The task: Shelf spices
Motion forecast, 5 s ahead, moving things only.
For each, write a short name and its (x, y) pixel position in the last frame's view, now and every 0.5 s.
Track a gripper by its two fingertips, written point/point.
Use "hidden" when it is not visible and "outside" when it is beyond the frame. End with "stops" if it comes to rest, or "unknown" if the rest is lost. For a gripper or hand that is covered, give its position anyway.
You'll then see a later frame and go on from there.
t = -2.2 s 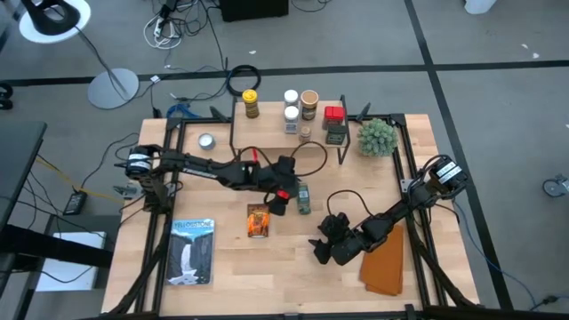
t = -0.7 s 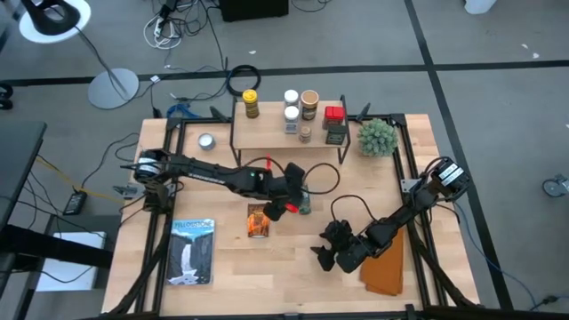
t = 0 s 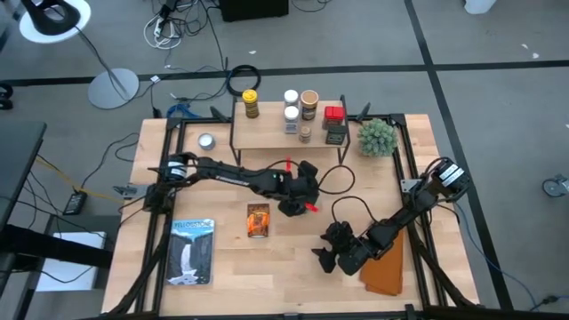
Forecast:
robot's left gripper: (311, 180)/(303, 195) (312, 205)/(304, 222) (312, 204)/(302, 221) (293, 185)/(288, 203) (296, 186)/(291, 203) (299, 191)/(294, 208) (290, 199)/(286, 217) (293, 209)/(289, 227) (302, 211)/(300, 230) (306, 197)/(307, 216) (295, 191)/(295, 209)
robot's right gripper: (312, 251)/(321, 238) (314, 253)/(322, 240) (315, 260)/(322, 248) (314, 259)/(322, 247) (308, 263)/(314, 250) (301, 252)/(307, 238) (306, 247)/(313, 233) (315, 255)/(323, 242) (321, 256)/(329, 243) (326, 253)/(337, 242) (314, 259)/(324, 246)

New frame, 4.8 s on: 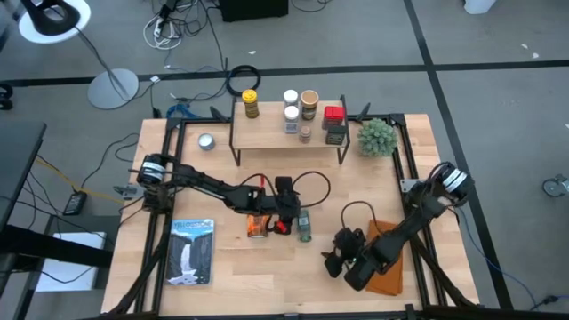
robot's left gripper: (299, 194)/(299, 212) (297, 187)/(297, 206) (281, 196)/(282, 214) (300, 215)/(300, 234) (288, 213)/(290, 231) (304, 222)/(307, 241) (304, 221)/(306, 240) (292, 207)/(294, 227) (281, 211)/(284, 230) (280, 209)/(282, 228) (267, 199)/(271, 217)
robot's right gripper: (324, 255)/(335, 244) (311, 257)/(321, 243) (310, 245)/(321, 232) (327, 244)/(340, 232) (327, 250)/(339, 236) (323, 248)/(335, 234) (313, 266)/(325, 251) (298, 251)/(312, 241) (291, 252)/(305, 243) (323, 247)/(327, 228) (309, 234)/(305, 215)

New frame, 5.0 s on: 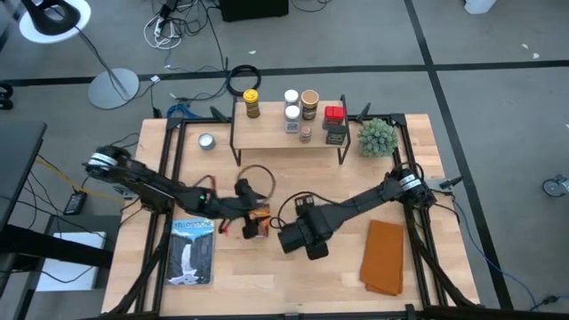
robot's left gripper: (267, 199)/(271, 217) (252, 187)/(258, 204) (252, 190)/(258, 206) (252, 190)/(258, 207) (252, 190)/(258, 207) (250, 190)/(255, 207) (242, 185)/(247, 203) stops
robot's right gripper: (309, 234)/(305, 215) (307, 235)/(295, 220) (308, 246)/(293, 234) (308, 242)/(295, 230) (303, 242)/(296, 234) (283, 236)/(279, 225) (279, 220)/(282, 208) (282, 213)/(286, 203) (277, 216)/(281, 200) (277, 210)/(284, 193) (297, 207)/(307, 194)

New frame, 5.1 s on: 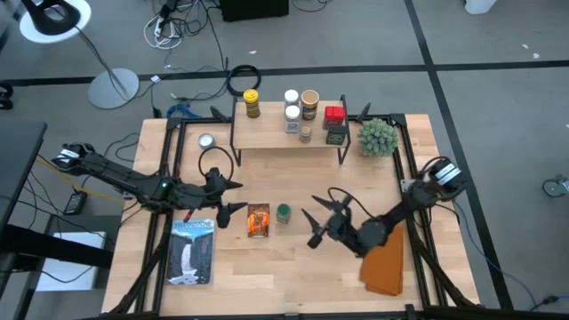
robot's right gripper: (301, 209)/(311, 196) (308, 233)/(316, 224) (283, 265)/(289, 258) (268, 262)/(272, 258) (255, 276)/(256, 273) (268, 226)/(268, 226) (254, 177)/(254, 177) (233, 170)/(233, 170) (300, 197)/(300, 197) (330, 252)/(330, 252) (319, 261)/(319, 261)

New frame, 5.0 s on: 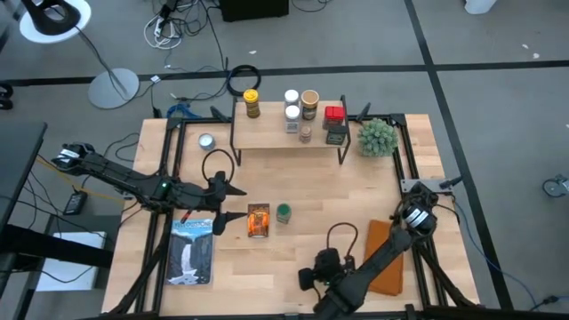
green-capped spice jar: (284, 213) (284, 213) (284, 213) (284, 210) (285, 206) (285, 206) (285, 206) (285, 206) (284, 204) stops
robot's right gripper: (317, 261)/(318, 261) (302, 250)/(303, 249) (279, 242)/(283, 239) (282, 225)/(288, 222) (302, 225)/(308, 222) (290, 240)/(297, 236) (273, 233)/(287, 225) (273, 224)/(290, 217) (274, 217)/(291, 213) (277, 216)/(295, 212) (291, 211)/(307, 209)

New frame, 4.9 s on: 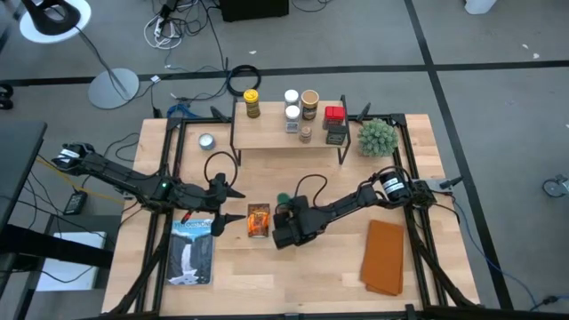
robot's left gripper: (245, 197)/(246, 216) (245, 197)/(246, 216) (245, 197)/(246, 216) (245, 197)/(246, 216) (245, 197)/(246, 216) (245, 197)/(246, 216) (245, 197)/(246, 216) (245, 197)/(245, 216) (241, 192)/(240, 213) (228, 184)/(229, 205) (226, 188)/(225, 208)
robot's right gripper: (290, 213)/(307, 211) (294, 213)/(309, 211) (286, 223)/(301, 221) (278, 222)/(293, 218) (275, 213)/(290, 209) (277, 208)/(291, 203) (276, 206)/(289, 200) (274, 205)/(285, 200) (262, 189)/(272, 183) (253, 163)/(264, 157) (258, 136)/(268, 131)

